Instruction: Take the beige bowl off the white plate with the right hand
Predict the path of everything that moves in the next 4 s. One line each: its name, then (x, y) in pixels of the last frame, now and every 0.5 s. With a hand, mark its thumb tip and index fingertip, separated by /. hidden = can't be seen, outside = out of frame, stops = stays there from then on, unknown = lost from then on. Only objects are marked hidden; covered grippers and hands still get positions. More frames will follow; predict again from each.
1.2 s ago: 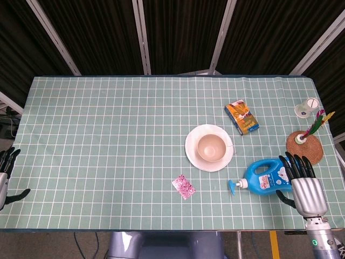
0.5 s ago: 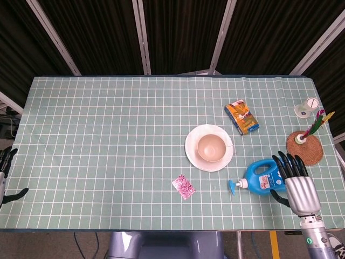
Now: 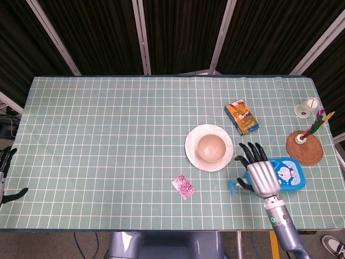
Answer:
beige bowl: (211, 148) (211, 148) (212, 148) (212, 149) (192, 156) (180, 172) (180, 184) stops
right robot hand: (238, 179)/(235, 159) (219, 173)/(218, 159) (213, 168)/(212, 158) (207, 164)/(206, 160) (198, 170)/(197, 168) (187, 187)/(186, 184) (189, 198)/(185, 189) (200, 199)/(191, 175) (229, 192)/(223, 161)

